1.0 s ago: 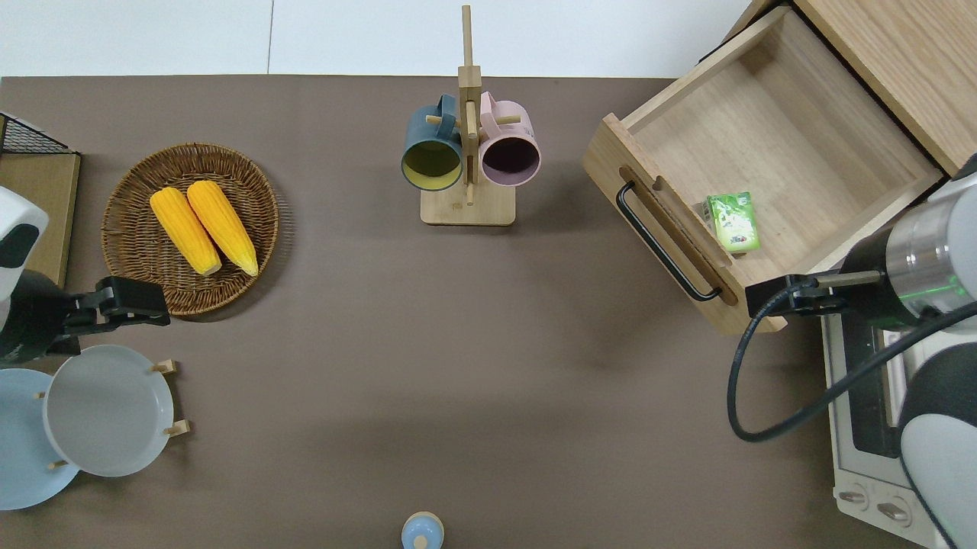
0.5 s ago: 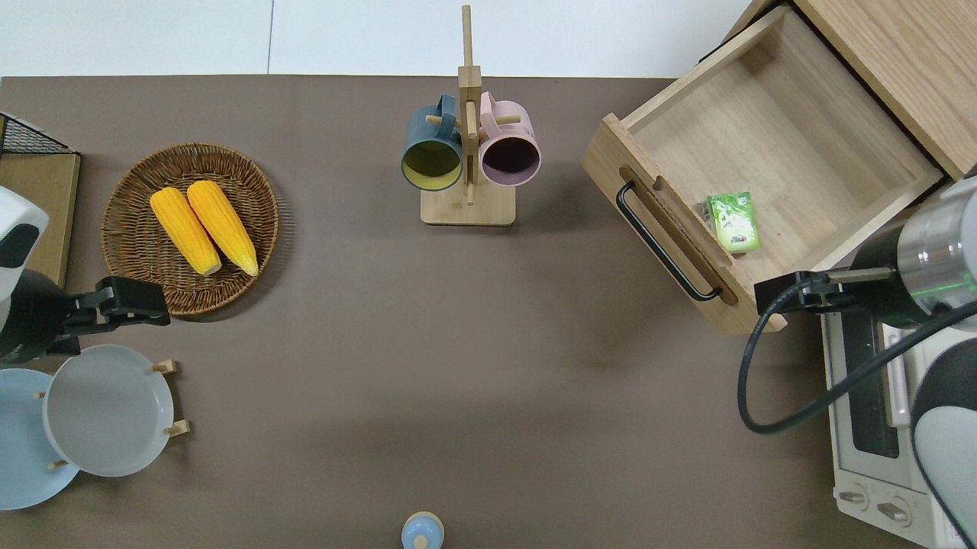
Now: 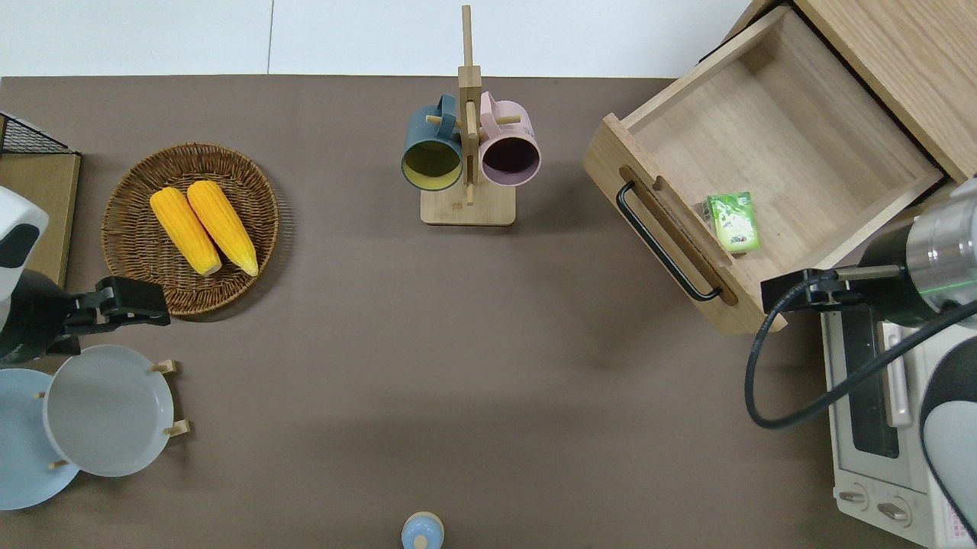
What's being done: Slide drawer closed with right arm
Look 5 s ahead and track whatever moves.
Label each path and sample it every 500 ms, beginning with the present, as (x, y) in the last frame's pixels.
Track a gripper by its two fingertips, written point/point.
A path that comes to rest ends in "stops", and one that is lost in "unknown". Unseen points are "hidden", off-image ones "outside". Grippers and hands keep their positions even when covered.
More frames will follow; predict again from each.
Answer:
wooden drawer with black handle: (766, 171) (766, 171) (766, 171) (766, 171) (766, 171) (766, 171) (766, 171) (790, 153) (801, 143) (834, 120) (897, 72)
small green packet: (733, 223) (733, 223) (733, 223) (733, 223) (733, 223) hidden hidden hidden hidden hidden (862, 127)
right gripper: (763, 284)/(766, 307) (772, 281)/(775, 301) (752, 287)/(757, 306) (691, 295)/(699, 312) (669, 288)/(678, 305) (660, 255)/(672, 271) (660, 238)/(672, 254) (687, 215)/(699, 231) (699, 206)/(711, 221) (733, 183)/(745, 198) (800, 136)/(812, 152)

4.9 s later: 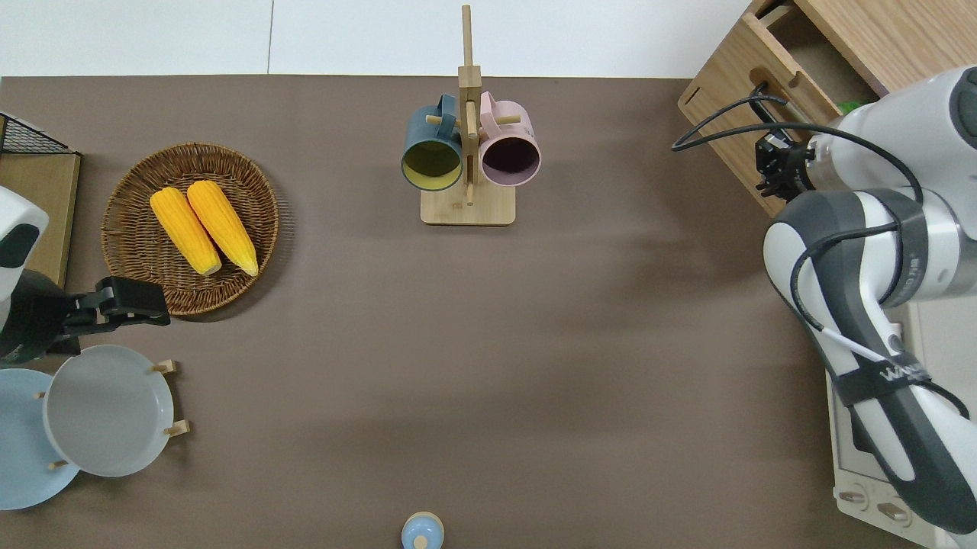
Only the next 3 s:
wooden drawer with black handle: (896, 73) (906, 65) (930, 47) stops
right gripper: (798, 137)/(811, 153) (808, 130)/(821, 145) (833, 116)/(846, 131) (825, 116)/(837, 131) (787, 139)/(799, 155) (753, 167)/(764, 183) (724, 195)/(733, 214)

